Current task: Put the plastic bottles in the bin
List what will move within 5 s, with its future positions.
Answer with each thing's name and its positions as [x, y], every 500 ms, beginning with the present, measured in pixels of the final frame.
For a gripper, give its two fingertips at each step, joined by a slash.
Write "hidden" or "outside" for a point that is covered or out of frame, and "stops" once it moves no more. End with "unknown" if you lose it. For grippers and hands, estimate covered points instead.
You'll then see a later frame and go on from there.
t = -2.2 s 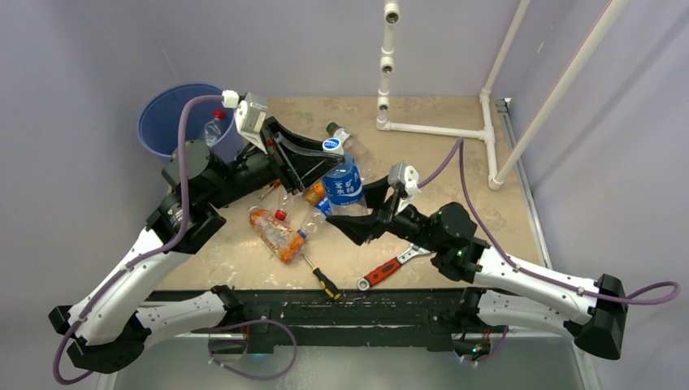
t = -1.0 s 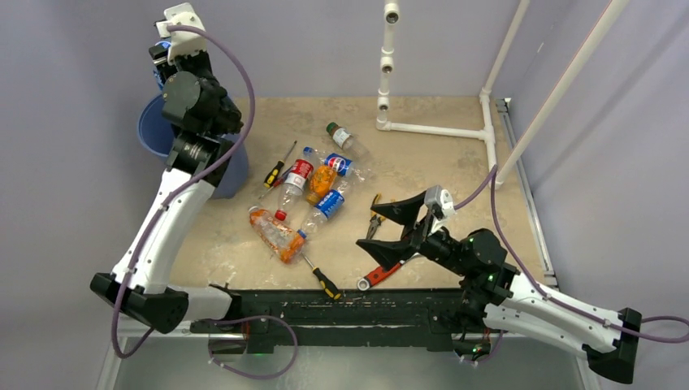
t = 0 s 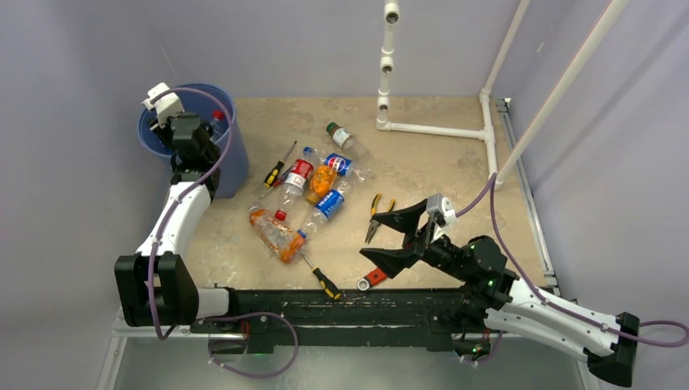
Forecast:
green-capped bottle: [347, 141] [347, 141] [347, 141] [347, 141] [347, 141] [347, 141] [347, 141] [347, 141] [348, 142] [356, 152] [356, 170]
robot's left gripper: [158, 125]/[167, 119] [153, 132]/[172, 117] [140, 112]/[170, 86] [226, 101]/[262, 91] [261, 157]/[294, 159] [269, 169]/[300, 168] [272, 169]/[301, 169] [273, 168]/[302, 168] [273, 168]/[303, 169] [272, 169]/[301, 169] [289, 167]/[312, 166]
robot's right gripper: [360, 249]/[371, 216] [359, 249]/[370, 217] [357, 249]/[369, 217] [357, 233]/[375, 208] [357, 211]/[381, 208] [361, 166]/[382, 171] [347, 137]/[374, 136] [346, 145]/[371, 140] [348, 151]/[364, 148] [357, 153]/[372, 150] [365, 187]/[378, 180]

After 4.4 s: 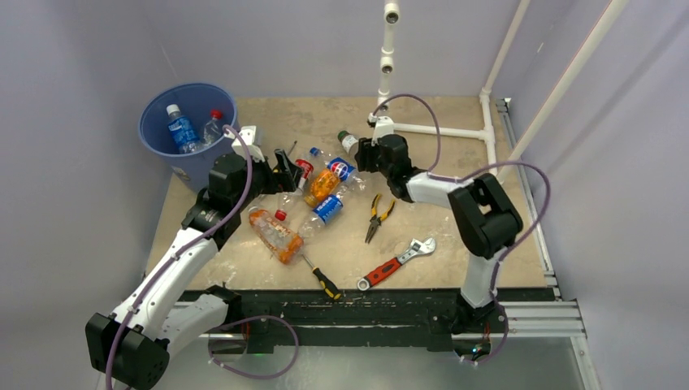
green-capped bottle: [356, 150] [356, 168] [355, 175] [349, 183] [349, 185] [349, 183] [348, 188] [362, 185] stops
robot's left gripper: [273, 169]/[302, 169] [281, 166]/[307, 165] [318, 167]/[326, 168] [337, 165]/[346, 168] [342, 167]/[349, 169] [350, 160]/[358, 167] [347, 167]/[356, 177] [325, 135]/[339, 153] [348, 145]/[358, 157] [357, 155]/[364, 165] [361, 157]/[368, 166]
robot's right gripper: [356, 155]/[371, 152] [361, 177]/[375, 171] [369, 194]/[380, 186] [364, 201]/[373, 190] [355, 212]/[368, 192] [342, 206]/[357, 185] [340, 213]/[348, 199] [352, 212]/[360, 197] stops

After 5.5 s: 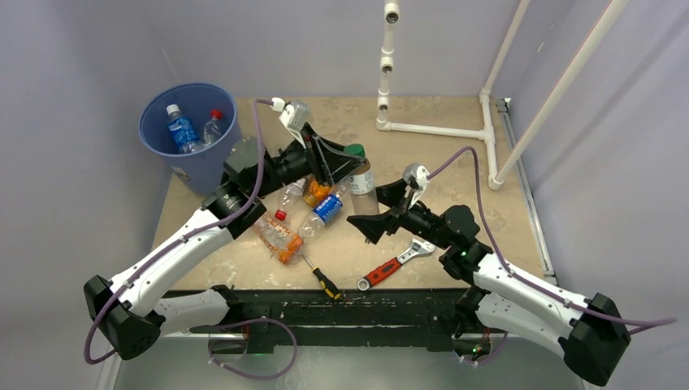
green-capped bottle: [361, 180] [249, 120] [195, 94] hidden hidden hidden [222, 116] stops
robot's left gripper: [357, 151]/[364, 158] [222, 70]/[241, 69] [172, 71]/[188, 65] [199, 91]/[213, 86] [204, 105]/[217, 100] [188, 103]/[222, 87] [229, 86]/[269, 81] [285, 176]/[317, 183] [282, 171]/[314, 177] stops
robot's right gripper: [348, 216]/[363, 191] [369, 214]/[385, 186] [367, 224]/[382, 199] [369, 225]/[384, 200] [369, 226]/[385, 202] [369, 226]/[385, 201] [366, 208]/[388, 194] [350, 218]/[374, 213] [337, 213]/[357, 218] [327, 200]/[344, 209] [328, 199]/[340, 206]

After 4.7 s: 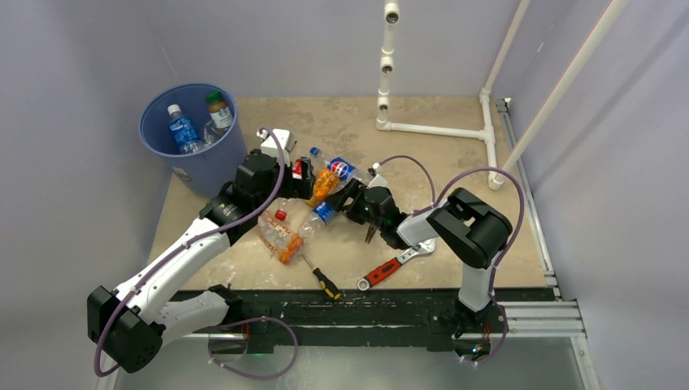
long Pepsi bottle: [325, 211] [332, 216] [351, 206] [369, 195] [371, 192] [373, 188] [367, 167] [360, 146] [359, 179] [364, 192] [369, 191]
robot's left gripper: [282, 171]/[314, 177] [282, 171]/[314, 177] [287, 169]/[318, 176] [329, 187]/[343, 201] [336, 208]/[344, 225] [347, 225]/[354, 239] [350, 223]/[353, 230] [330, 182]/[337, 191] [311, 168]/[313, 179] [340, 165]/[335, 171] [346, 153]/[340, 158]
robot's right gripper: [326, 198]/[342, 207] [334, 203]/[345, 208] [362, 195]/[370, 197] [376, 185]/[382, 183] [378, 181]/[384, 179] [381, 178]/[386, 175] [382, 181]/[389, 175] [400, 185]/[420, 170] [411, 164]/[438, 148] [371, 171]/[399, 151] [363, 206]/[385, 186]

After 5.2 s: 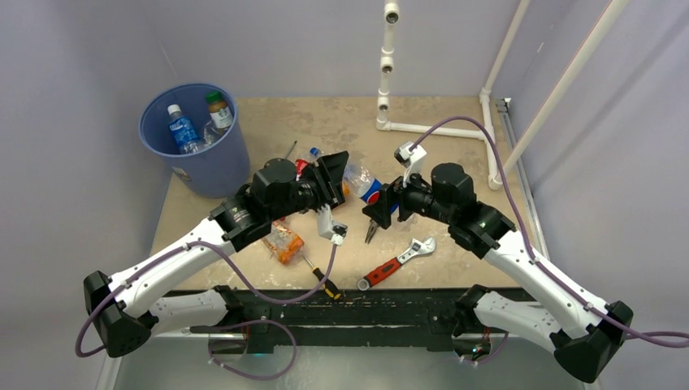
long Pepsi bottle: [372, 191] [379, 194] [431, 179] [412, 179] [400, 178] [396, 177] [395, 177] [322, 115] [239, 100] [192, 100] [200, 115]
robot's left gripper: [348, 156]/[342, 160] [356, 150]/[343, 169] [341, 136]/[347, 171] [329, 104]/[363, 122] [386, 120]/[405, 134] [393, 127]/[406, 137] [399, 132]/[404, 135] [325, 77]/[337, 81] [169, 28]/[184, 23] [175, 63]/[185, 59] [186, 95]/[195, 91]
robot's right gripper: [364, 208]/[384, 190] [368, 203]/[379, 192] [413, 187]/[426, 177] [394, 189]/[406, 181] [386, 187]/[397, 178] [382, 187]/[392, 178] [380, 188]/[390, 179] [390, 194]/[411, 172] [385, 202]/[405, 181] [385, 212]/[404, 190] [383, 212]/[402, 191]

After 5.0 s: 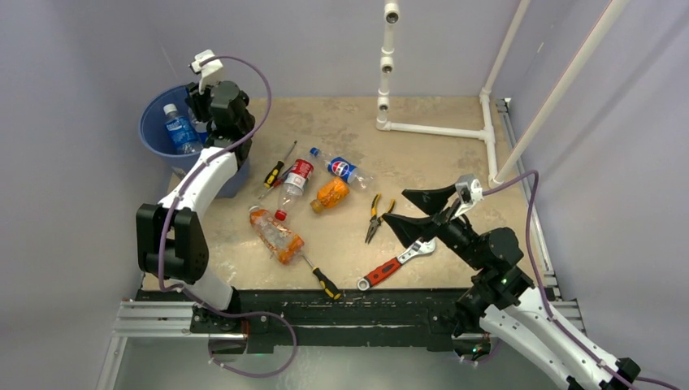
long Pepsi bottle: [200, 116] hidden hidden hidden [212, 129] stops
short Pepsi bottle: [340, 168] [340, 168] [340, 168] [340, 168] [340, 168] [340, 168] [341, 165] [348, 167] [357, 172] [369, 193] [365, 198]
robot's left gripper: [187, 97]/[196, 92] [166, 78]/[201, 56] [263, 98]/[301, 96] [285, 162]/[317, 167] [268, 166]/[301, 167] [268, 167]/[301, 168] [268, 167]/[301, 168] [268, 167]/[300, 168] [259, 159]/[292, 157] [306, 135]/[320, 144] [346, 150]/[358, 163]
robot's right gripper: [383, 212]/[402, 191] [382, 212]/[400, 191] [376, 198]/[398, 188] [365, 188]/[392, 187] [357, 159]/[384, 160] [341, 157]/[366, 153] [338, 169]/[362, 162] [345, 174]/[361, 169] [354, 182]/[368, 172] [366, 209]/[375, 197] [358, 214]/[364, 202]

